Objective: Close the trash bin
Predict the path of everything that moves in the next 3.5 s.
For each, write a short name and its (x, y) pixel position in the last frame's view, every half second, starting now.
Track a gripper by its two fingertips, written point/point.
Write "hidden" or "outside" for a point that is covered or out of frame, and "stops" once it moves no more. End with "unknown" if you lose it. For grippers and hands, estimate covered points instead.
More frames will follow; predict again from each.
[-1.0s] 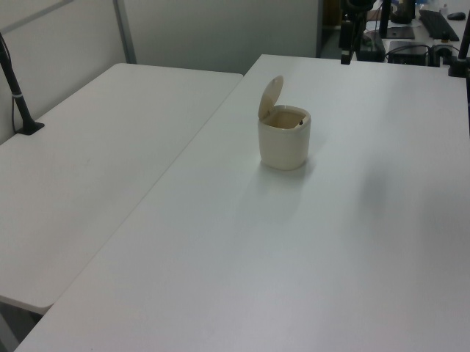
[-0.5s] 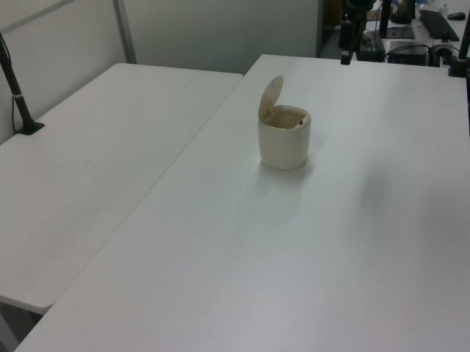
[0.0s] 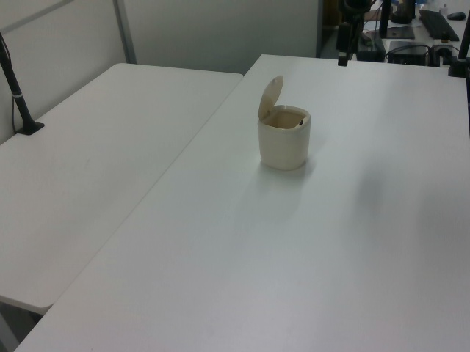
cream trash bin lid: (270, 98) (270, 98) (270, 98) (273, 100) (278, 106) (283, 116) stops
gripper: (352, 53)/(342, 65) (333, 55)/(329, 60) (285, 56)/(285, 56) (261, 69)/(261, 69) (279, 91)/(279, 91) (289, 116)/(289, 116) (290, 118)/(290, 118) (291, 112)/(291, 112)

